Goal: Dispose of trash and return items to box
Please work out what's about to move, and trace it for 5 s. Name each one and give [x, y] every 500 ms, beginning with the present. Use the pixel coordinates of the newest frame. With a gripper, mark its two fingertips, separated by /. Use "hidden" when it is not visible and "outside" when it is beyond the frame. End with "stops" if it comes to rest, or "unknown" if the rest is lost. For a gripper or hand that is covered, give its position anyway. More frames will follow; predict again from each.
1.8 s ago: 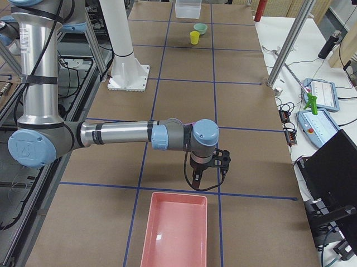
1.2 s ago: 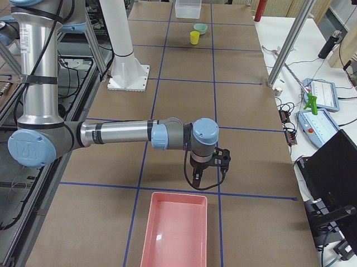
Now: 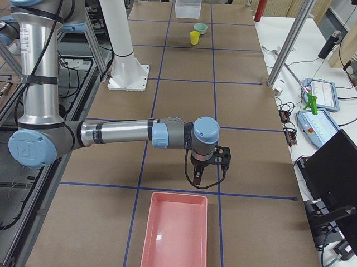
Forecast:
pale green bowl: [200, 28] [200, 28] [200, 28] [200, 28] [200, 28] [201, 26] [202, 22] [202, 19] [204, 9] [205, 1] hidden
robot's left gripper: outside outside outside/[208, 3] [207, 12]/[208, 15] [201, 23]/[202, 27] [198, 27]/[199, 31] [197, 30]/[197, 30] [199, 22]/[200, 22] [203, 11]/[203, 11] outside outside
robot's right gripper: [200, 162]/[197, 181] [205, 158]/[203, 177] [205, 155]/[203, 174] [206, 148]/[204, 167] [206, 144]/[205, 163] [206, 140]/[205, 158] [205, 136]/[204, 154] [200, 128]/[200, 144] [195, 121]/[198, 135] [192, 121]/[196, 133] [188, 128]/[192, 140]

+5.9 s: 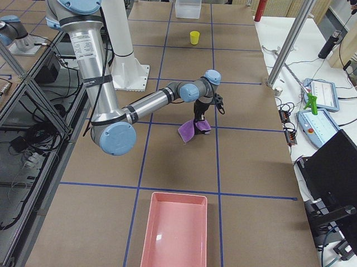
purple cloth: [194, 130] [200, 125] [207, 120] [209, 126] [196, 163] [183, 199] [175, 224] [175, 239] [175, 241] stops
robot's left gripper: outside outside outside outside outside [202, 10]/[205, 13] [201, 20]/[204, 23] [200, 22]/[202, 25] [196, 29]/[197, 33] [193, 33]/[195, 37] [193, 37]/[193, 39]
robot's right gripper: [195, 123]/[195, 123] [202, 108]/[203, 108] [208, 99]/[208, 100] [211, 114]/[211, 115] [199, 152]/[199, 152] [185, 193]/[185, 193] [176, 218]/[176, 219] [180, 230]/[180, 236] [191, 193]/[193, 213] [198, 151]/[198, 170] [199, 132]/[199, 151]

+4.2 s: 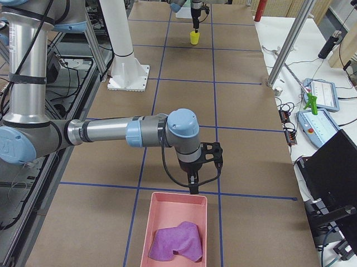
yellow cup: [195, 38] [195, 34] [196, 30] [197, 26] [196, 18] [195, 9] [195, 1] [191, 2] [189, 3] stops
robot's left gripper: [194, 31]/[196, 36] [193, 35]/[194, 38] [192, 36]/[192, 37] [196, 27]/[196, 27] [201, 8]/[201, 8] outside outside outside [187, 4]/[187, 4] [186, 7]/[186, 7] [186, 5]/[187, 9]
robot's right gripper: [195, 171]/[196, 192] [199, 139]/[200, 158] [199, 129]/[199, 147] [198, 138]/[197, 157] [196, 159]/[194, 178] [195, 173]/[193, 192] stops

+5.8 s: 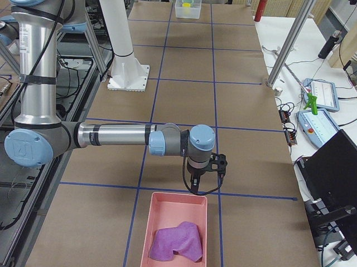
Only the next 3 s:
robot's left gripper: outside/[195, 2] outside outside outside/[202, 1] stops

